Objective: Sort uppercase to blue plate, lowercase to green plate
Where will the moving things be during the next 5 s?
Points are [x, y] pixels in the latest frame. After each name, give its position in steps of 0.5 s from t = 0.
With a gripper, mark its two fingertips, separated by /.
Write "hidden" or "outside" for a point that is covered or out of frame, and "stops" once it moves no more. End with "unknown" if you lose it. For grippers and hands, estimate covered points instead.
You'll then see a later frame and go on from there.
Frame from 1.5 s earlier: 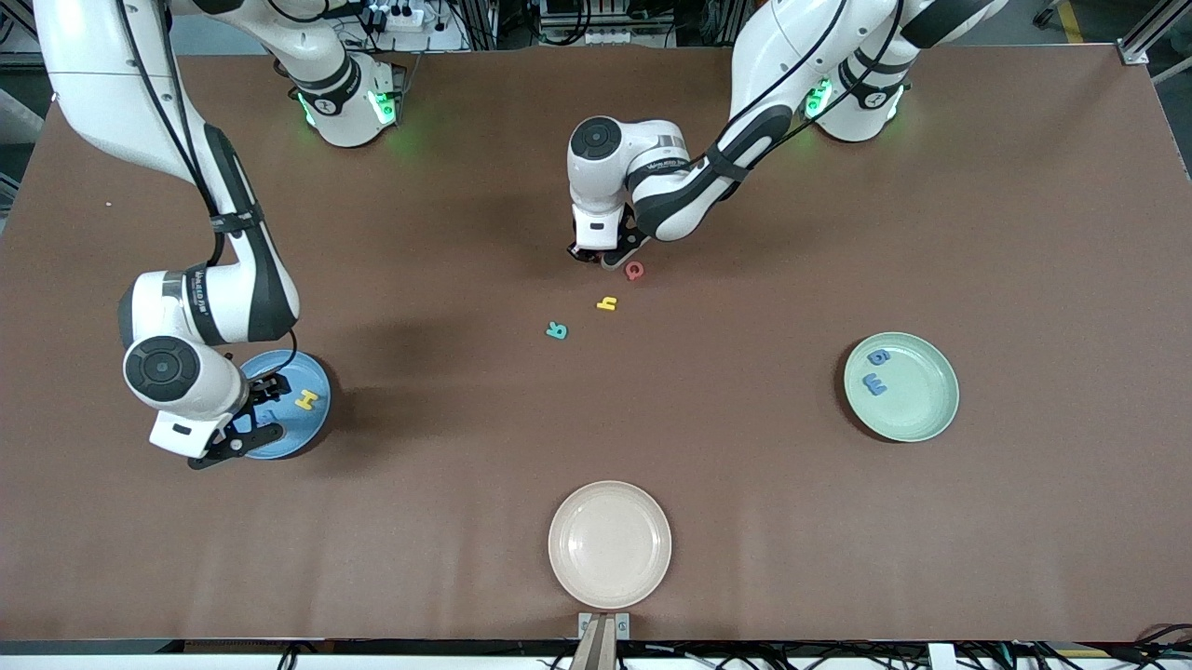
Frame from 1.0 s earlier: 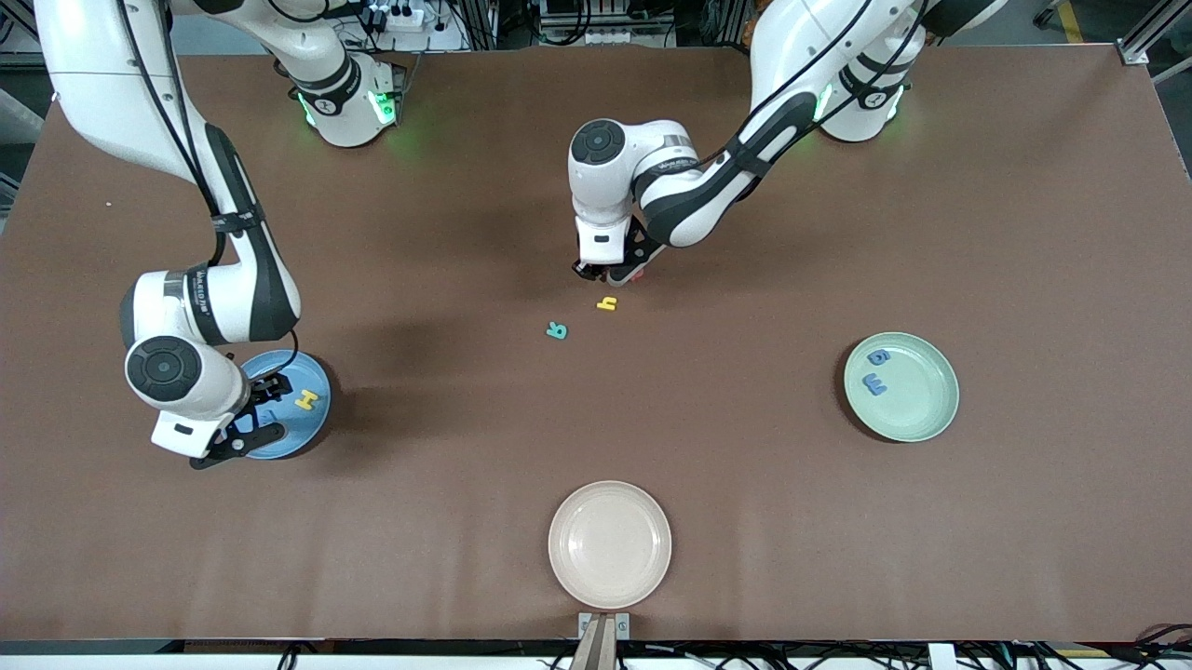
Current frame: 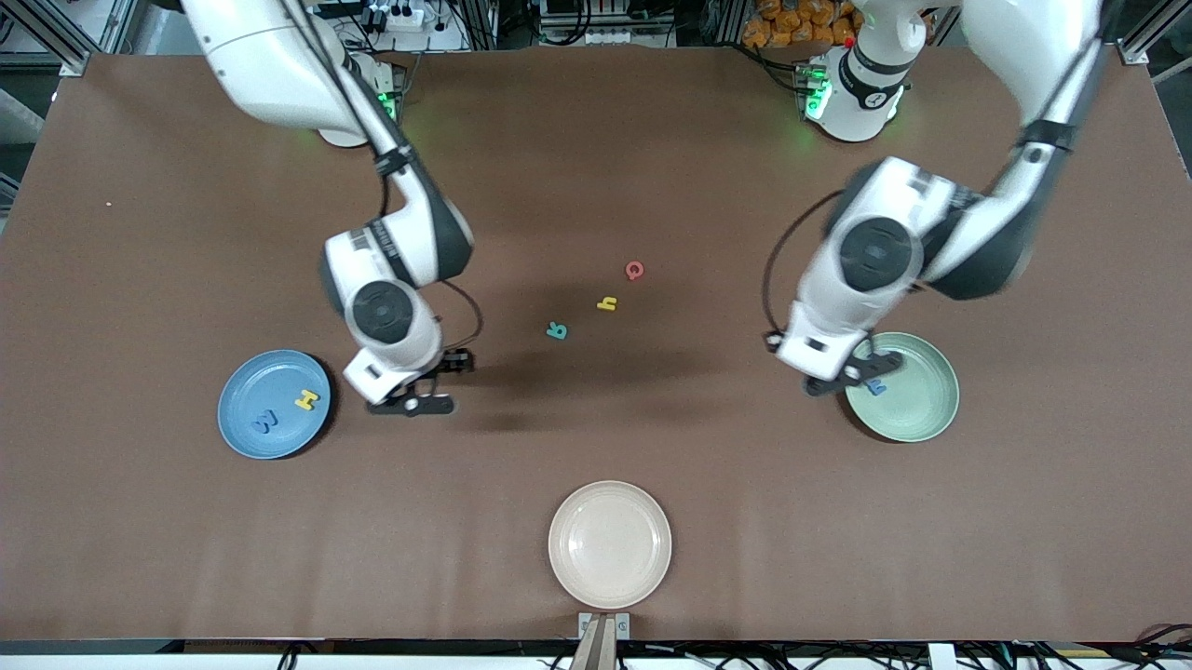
red letter Q: [635, 270] hidden hidden [635, 270] hidden hidden hidden hidden hidden hidden [287, 398]
robot's left gripper: [798, 348]/[814, 343] [907, 364]/[923, 364] [879, 369]/[897, 369] [895, 374]/[947, 375] [934, 345]/[1002, 347] [946, 316]/[1021, 316] [933, 308]/[1010, 311] [897, 298]/[972, 305] [790, 274]/[860, 277] [667, 267]/[727, 265] [634, 278]/[686, 272]
robot's right gripper: [407, 369]/[459, 369] [530, 316]/[578, 324] [585, 276]/[629, 291] [600, 264]/[643, 280] [611, 265]/[653, 281] [615, 260]/[657, 276] [632, 269]/[648, 275] [634, 277]/[650, 283] [560, 324]/[578, 329] [427, 373]/[447, 374] [297, 394]/[317, 389]

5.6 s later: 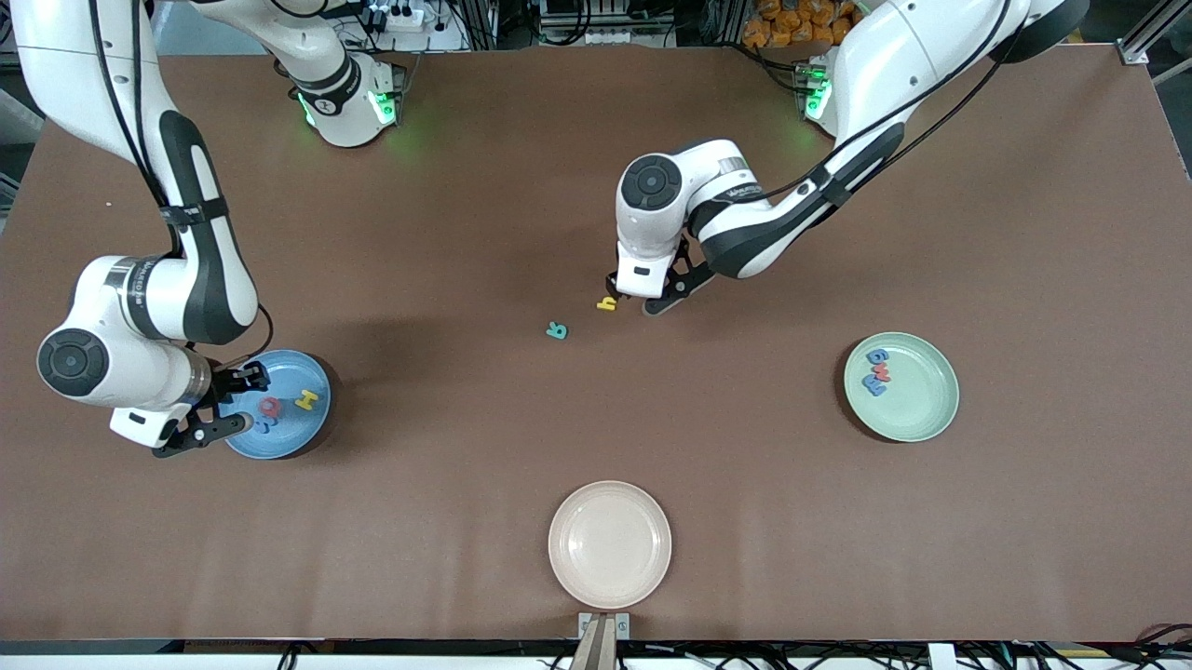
yellow lowercase h: [607, 303] hidden hidden hidden hidden hidden hidden hidden [864, 361] [906, 368] [905, 381]
robot's left gripper: [627, 293]/[665, 268] [608, 304]/[632, 272] [607, 316]/[627, 287] [604, 315]/[619, 287] [604, 317]/[617, 290] [607, 311]/[613, 300] [613, 324]/[619, 313] [679, 353]/[689, 344] [836, 374]/[851, 369] [907, 375]/[921, 375] [907, 381]/[947, 382]
robot's right gripper: [230, 396]/[260, 386] [221, 399]/[273, 381] [221, 399]/[273, 381] [222, 399]/[274, 380] [223, 399]/[275, 380] [224, 399]/[276, 380] [231, 397]/[283, 380] [259, 394]/[312, 380] [331, 379]/[384, 373] [428, 349]/[480, 354] [508, 328]/[553, 343]

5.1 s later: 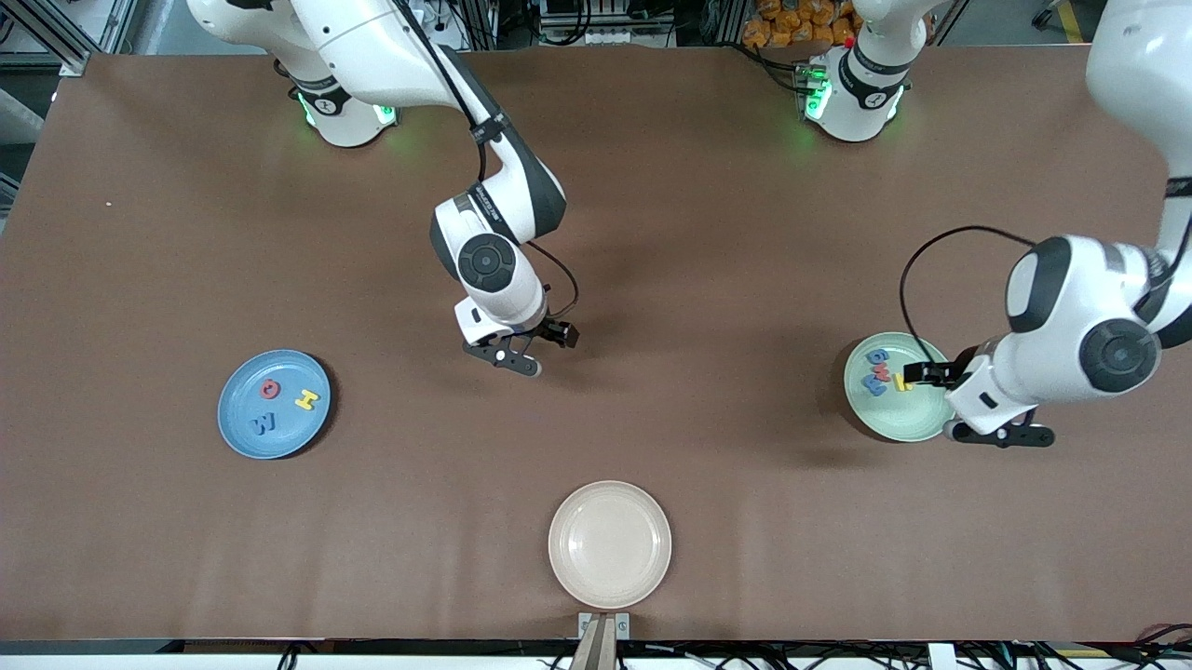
robot's left gripper: [914, 378]/[964, 380] [965, 329]/[1043, 329] [971, 287]/[1052, 288] [988, 263]/[1069, 261] [987, 263]/[1068, 261] [985, 263]/[1066, 261] [982, 262]/[1062, 261] [986, 263]/[1065, 261] [985, 263]/[1064, 261] [985, 263]/[1064, 261] [976, 263]/[1055, 262]
robot's right gripper: [517, 326]/[561, 342] [535, 325]/[578, 340] [537, 324]/[580, 338] [546, 331]/[574, 340] [554, 334]/[572, 340] [524, 361]/[541, 366] [398, 395]/[418, 397] [304, 408]/[324, 406] [251, 396]/[271, 392] [241, 384]/[285, 374] [229, 348]/[277, 336]

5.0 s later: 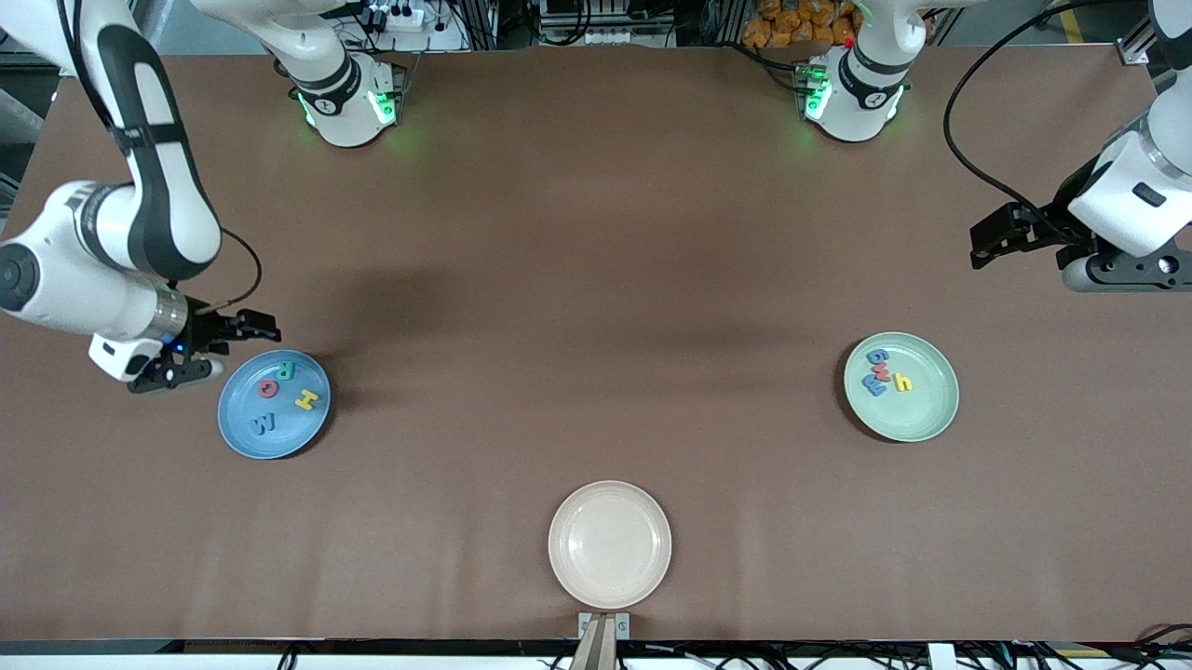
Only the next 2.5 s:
robot's right gripper: [229, 347]/[277, 335] [213, 333]/[264, 320] [162, 321]/[220, 306] [117, 318]/[181, 302] [32, 291]/[106, 277] [21, 269]/[97, 260]

